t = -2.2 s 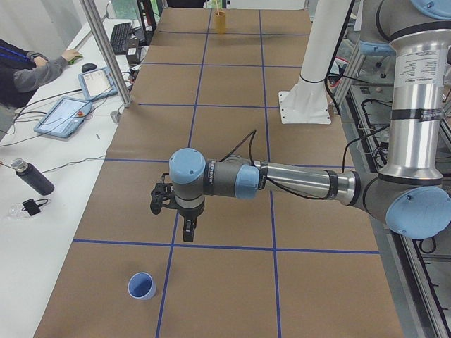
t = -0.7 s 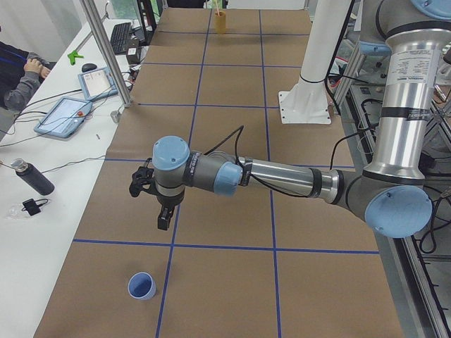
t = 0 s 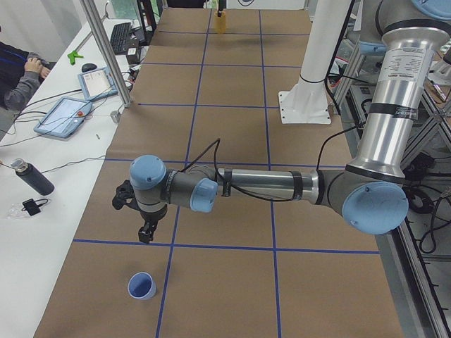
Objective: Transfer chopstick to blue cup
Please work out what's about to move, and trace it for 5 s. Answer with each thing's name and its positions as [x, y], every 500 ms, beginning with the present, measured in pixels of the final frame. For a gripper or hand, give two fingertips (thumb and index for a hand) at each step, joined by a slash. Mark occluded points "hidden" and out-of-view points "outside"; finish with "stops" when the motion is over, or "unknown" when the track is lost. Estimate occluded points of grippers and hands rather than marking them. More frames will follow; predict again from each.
blue cup: [142, 287] [142, 287] [142, 287] [142, 287] [138, 278] [133, 266] [147, 224] [168, 173] [188, 122] [200, 114] [211, 106]
left gripper: [143, 243]/[146, 238] [138, 263]/[140, 258] [135, 278]/[137, 272] [137, 282]/[140, 276] [133, 274]/[136, 268] [128, 260]/[130, 255] [143, 217]/[145, 213] [166, 166]/[166, 162] [188, 114]/[188, 111] [201, 106]/[201, 103] [213, 98]/[214, 95]

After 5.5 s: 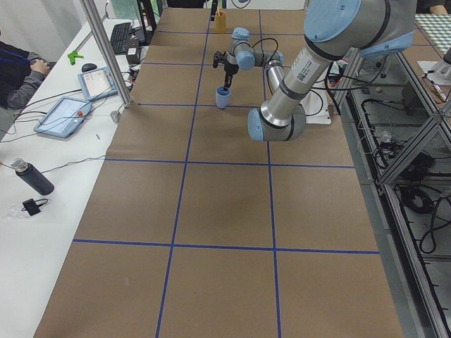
left gripper: [226, 89]/[227, 87] [210, 106]/[211, 103] [193, 123]/[195, 120] [169, 159]/[172, 156] [138, 212]/[145, 212] [130, 240]/[138, 239] [137, 247]/[145, 245] [139, 248]/[146, 246] stops
right gripper: [212, 20]/[213, 18] [212, 19]/[212, 17] [211, 18]/[212, 16] [211, 14]/[213, 12] [213, 6]/[215, 5] [213, 2]/[215, 2] [213, 2]/[215, 1] [212, 4]/[215, 3] outside outside outside

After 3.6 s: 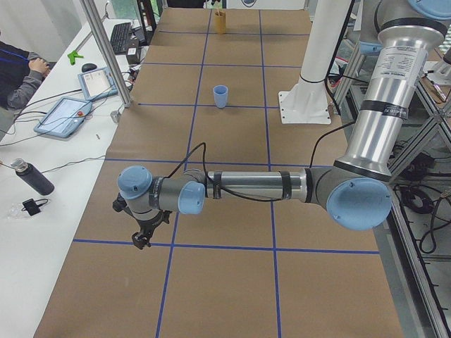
pink chopstick: [218, 6] hidden hidden hidden hidden hidden [202, 27] [205, 50] [209, 66] [216, 75] [220, 82]
left gripper: [139, 249]/[147, 246] [139, 249]/[147, 246] [140, 249]/[147, 246] [140, 249]/[148, 246] [148, 245]/[154, 242] [155, 240]/[161, 237] [163, 236]/[168, 232] [166, 237]/[171, 233] stops
right gripper: [212, 4]/[215, 3] outside outside outside outside outside [192, 13]/[195, 12] [196, 34]/[198, 32] [202, 49]/[204, 48] [208, 59]/[211, 58] [210, 64]/[213, 62]
hand on the left: [41, 60]/[48, 63] [40, 59]/[47, 63] [39, 59]/[47, 62] [38, 58]/[46, 62] [35, 59]/[42, 63] [31, 59]/[37, 63] [28, 60]/[33, 64] stops

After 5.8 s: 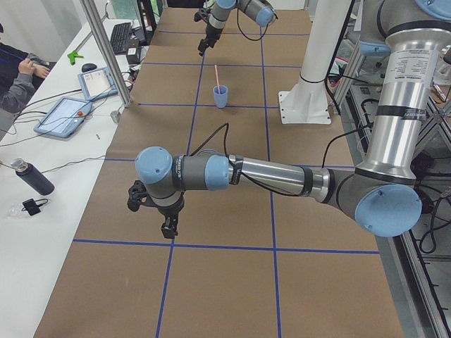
right gripper: [200, 56]/[202, 53] [199, 33]/[201, 31] [197, 11]/[199, 10] outside outside outside outside outside outside outside outside

